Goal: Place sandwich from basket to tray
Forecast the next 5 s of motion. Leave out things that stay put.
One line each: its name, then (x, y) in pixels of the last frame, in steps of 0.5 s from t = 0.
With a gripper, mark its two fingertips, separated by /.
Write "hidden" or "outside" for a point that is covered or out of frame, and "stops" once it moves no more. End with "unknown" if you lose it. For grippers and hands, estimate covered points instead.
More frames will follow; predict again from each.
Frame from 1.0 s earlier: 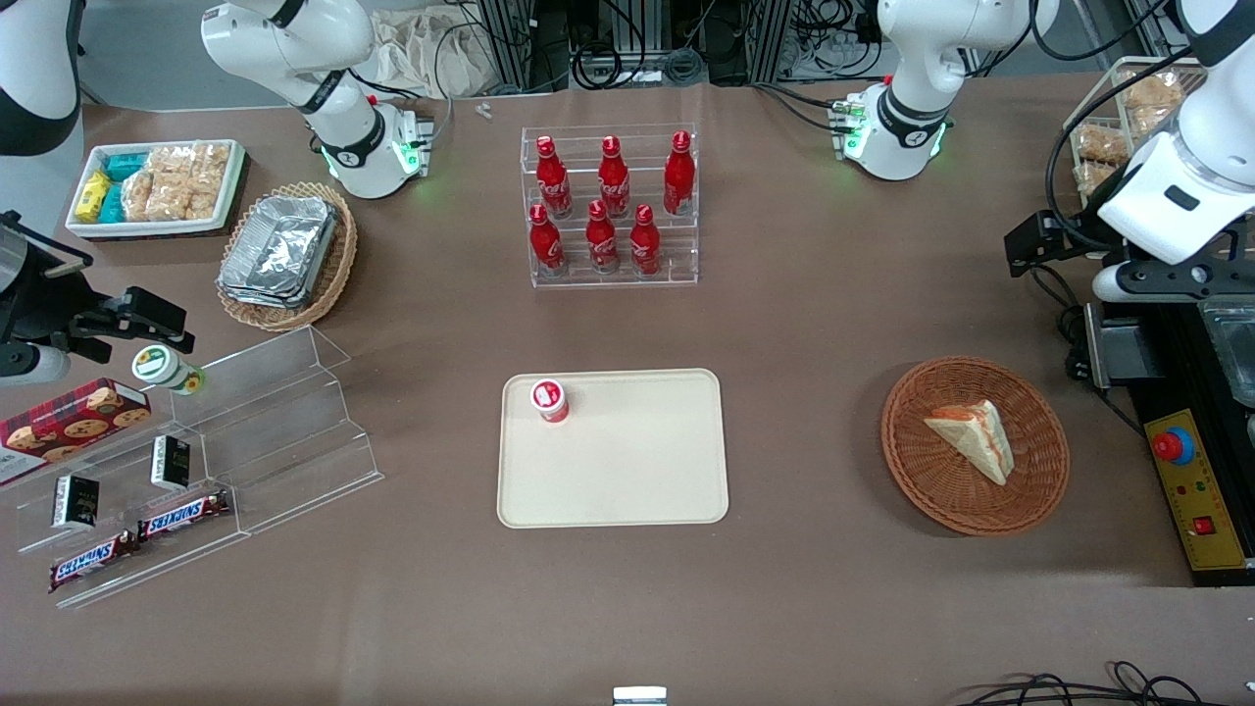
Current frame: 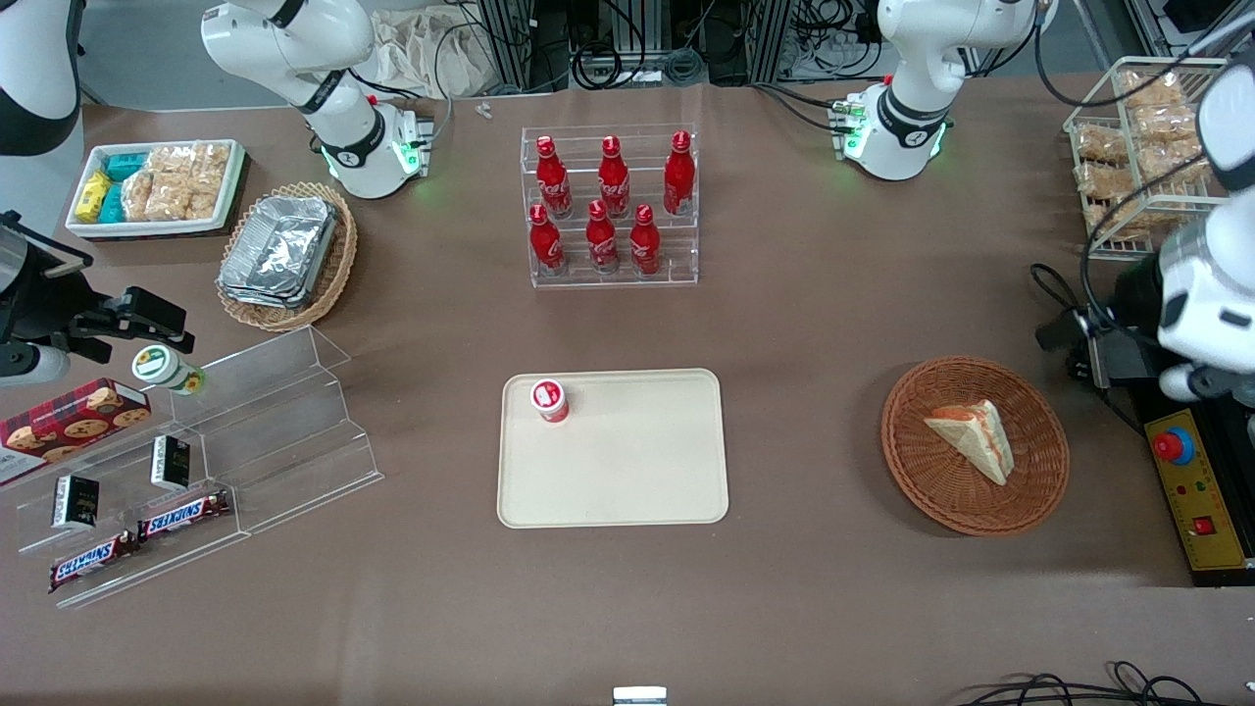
triangular wrapped sandwich: (975, 437) (975, 437) (975, 437) (975, 437) (975, 437) (994, 414) (869, 387) (730, 403) (699, 421) (696, 431) (696, 431)
gripper: (1043, 347)/(1111, 319) (1022, 435)/(1066, 393) (975, 456)/(1010, 414) (965, 453)/(999, 412) (968, 439)/(982, 424) (988, 407)/(999, 398) (859, 361)/(870, 359) (720, 375)/(730, 376) (702, 401)/(711, 402) (693, 417)/(705, 418) (681, 422)/(727, 422)

